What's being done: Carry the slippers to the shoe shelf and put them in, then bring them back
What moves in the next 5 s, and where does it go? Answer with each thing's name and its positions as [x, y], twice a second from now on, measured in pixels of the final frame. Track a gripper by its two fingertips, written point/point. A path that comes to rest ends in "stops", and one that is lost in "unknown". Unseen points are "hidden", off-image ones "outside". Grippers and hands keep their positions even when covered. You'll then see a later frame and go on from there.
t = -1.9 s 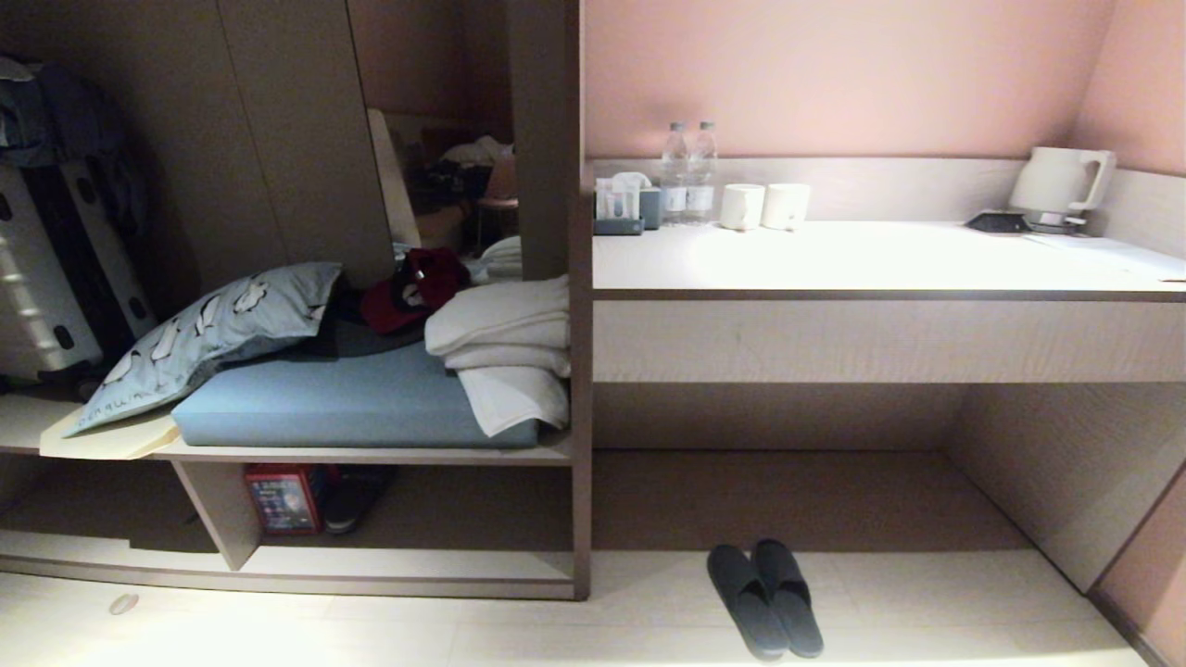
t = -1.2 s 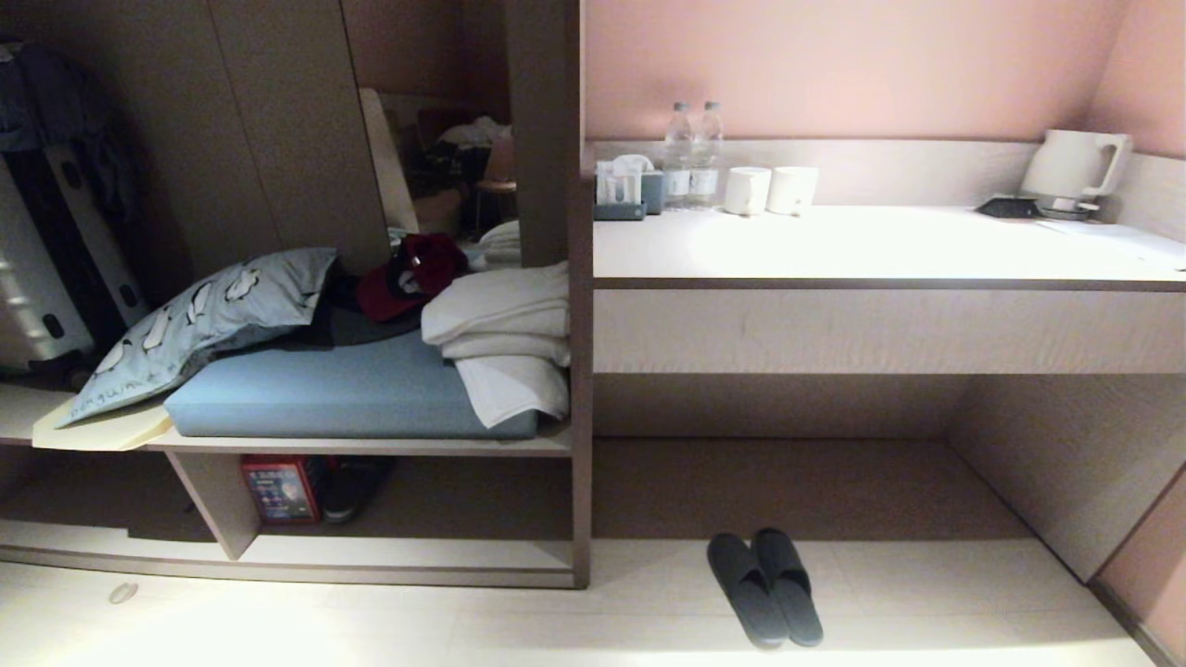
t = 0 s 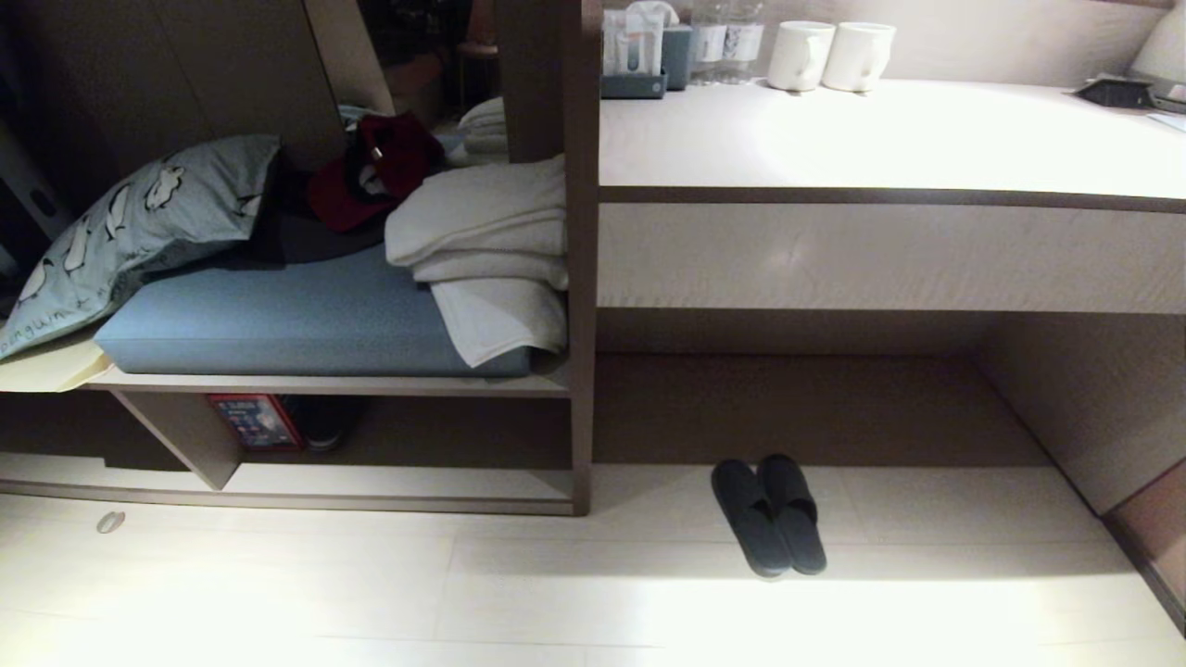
dark grey slipper: [749, 515] [753, 487] [759, 458] [766, 431] [776, 402] [788, 374] [802, 345] [821, 316] [848, 283] [875, 254] [882, 246]
dark grey slipper: [793, 511] [798, 484] [803, 454] [813, 428] [825, 398] [841, 369] [861, 340] [888, 310] [923, 277] [958, 246] [967, 239]

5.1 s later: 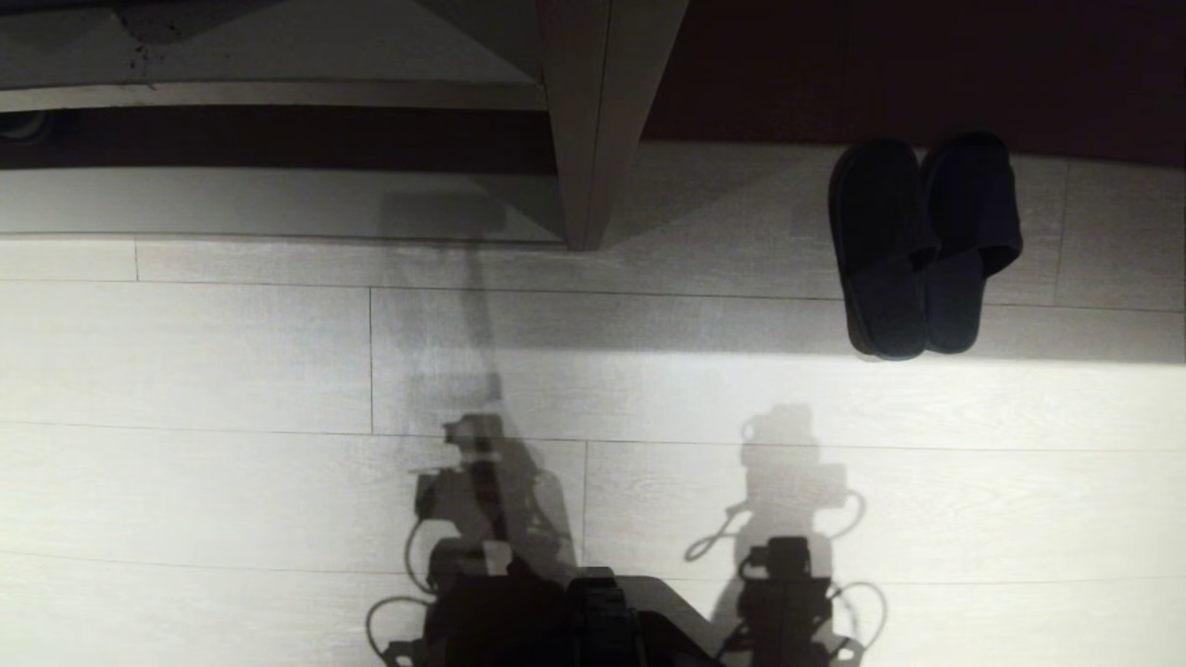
robot's right gripper: outside outside outside outside outside [1118, 444]/[1121, 445] [1057, 413]/[1060, 413] [1025, 362]/[1028, 362] [1011, 346]/[1014, 346] [990, 343]/[1018, 348] [955, 330]/[1026, 344]

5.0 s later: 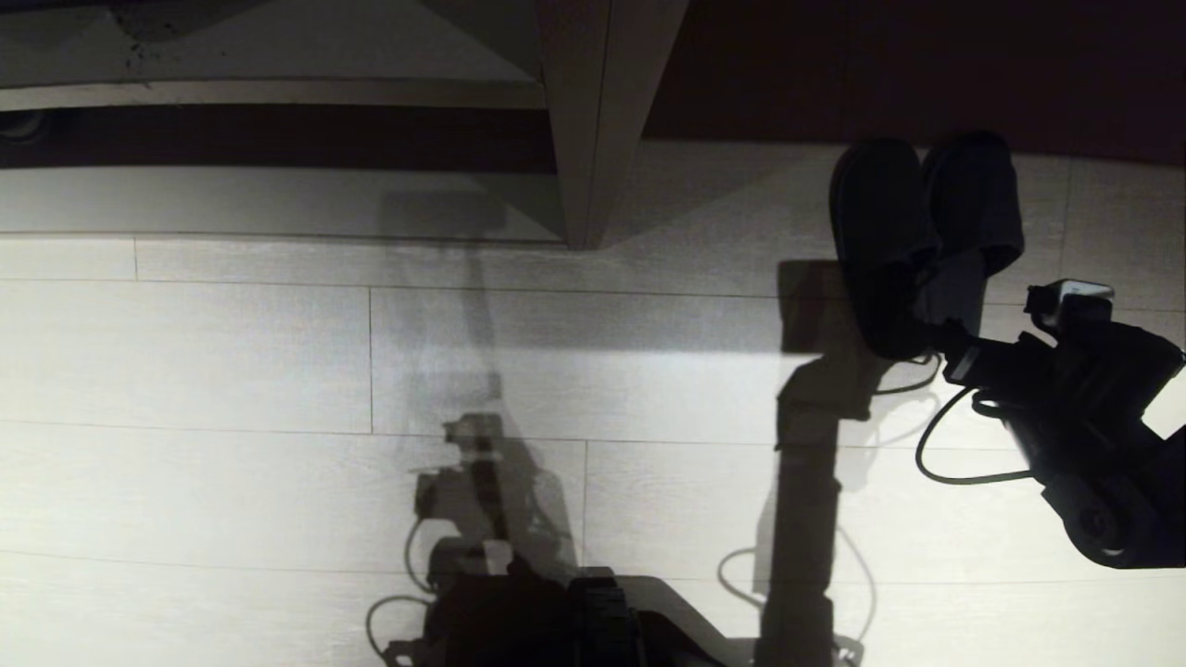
dark grey slipper: [882, 246] [882, 246] [882, 246] [882, 246] [882, 246] [882, 246] [882, 246] [882, 234] [888, 233] [894, 232] [903, 225]
dark grey slipper: [967, 239] [967, 239] [967, 239] [967, 239] [967, 239] [967, 239] [967, 239] [966, 234] [975, 230] [986, 227] [992, 235]
robot's right gripper: [955, 330]/[1026, 344] [934, 310]/[1015, 330] [918, 288]/[1002, 308] [911, 270]/[994, 290] [903, 254]/[985, 272] [900, 246]/[982, 263] [898, 237]/[979, 253] [897, 223]/[979, 236] [894, 218]/[975, 229] [919, 224]/[951, 229] [944, 225]/[947, 226]

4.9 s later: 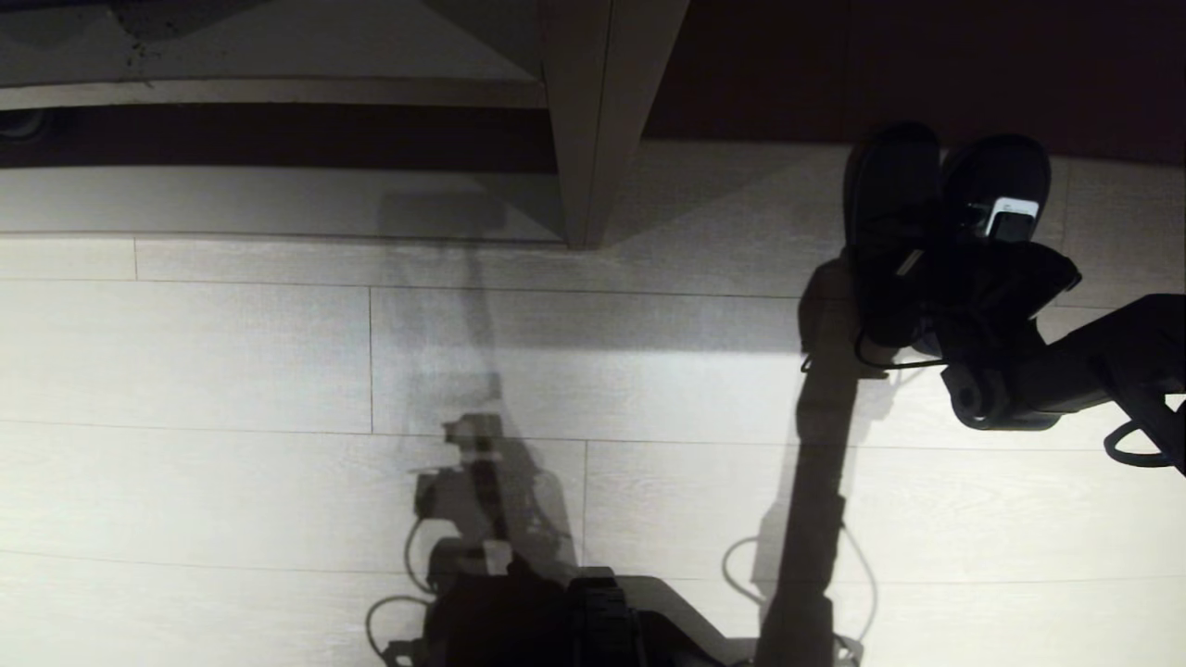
dark grey slipper: [893, 233] [929, 205] [962, 222] [1016, 320] [1081, 434] [1131, 540] [1123, 574] [1115, 609] [1115, 621] stops
dark grey slipper: [982, 241] [1018, 220] [1060, 245] [1116, 329] [1161, 394] [1181, 436] [1178, 495] [1174, 553] [1173, 574] stops
robot's right gripper: [939, 228]/[942, 229] [978, 196]/[982, 197] [1010, 215]/[1014, 216] [1021, 285]/[1026, 285] [1138, 397]/[1144, 397] outside outside outside stops

